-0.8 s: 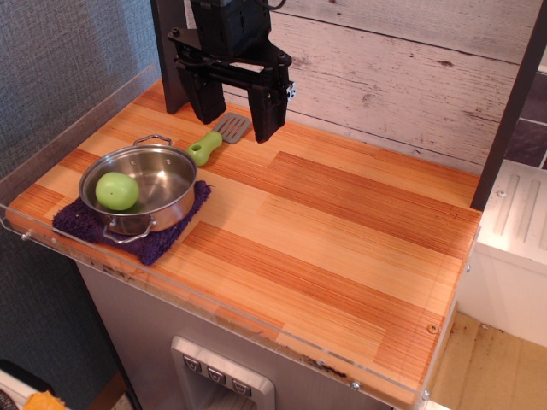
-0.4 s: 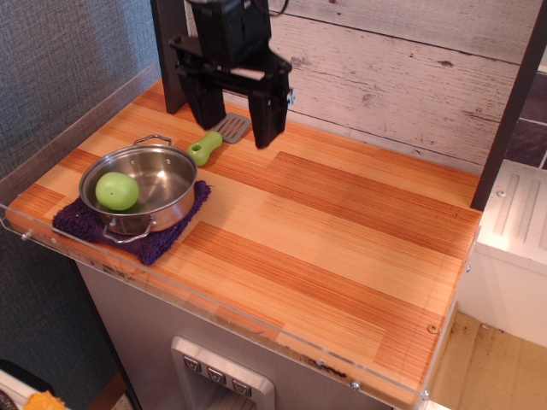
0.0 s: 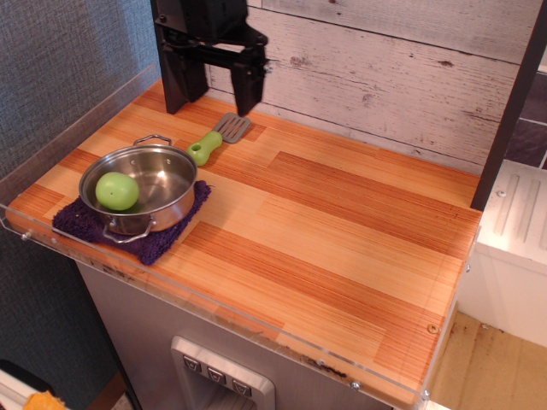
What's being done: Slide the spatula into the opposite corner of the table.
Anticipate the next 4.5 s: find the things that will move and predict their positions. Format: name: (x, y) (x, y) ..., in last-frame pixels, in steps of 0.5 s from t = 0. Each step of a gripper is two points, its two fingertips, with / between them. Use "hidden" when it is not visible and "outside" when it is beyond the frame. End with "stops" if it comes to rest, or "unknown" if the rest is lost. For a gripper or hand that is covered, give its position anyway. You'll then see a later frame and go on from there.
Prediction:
green-handled gray spatula: (219, 138) (219, 138) (219, 139) (220, 139) (261, 168) (314, 204) (366, 240) (369, 251) (372, 262) (373, 266)
black robot gripper: (196, 97)/(244, 114) (187, 113)/(230, 128) (194, 130)/(226, 142) (200, 148)/(223, 157) (240, 183)/(262, 193) (287, 224)/(312, 236) (334, 264)/(362, 278) (339, 265)/(378, 284) (343, 265)/(394, 290) (322, 218)/(385, 247)

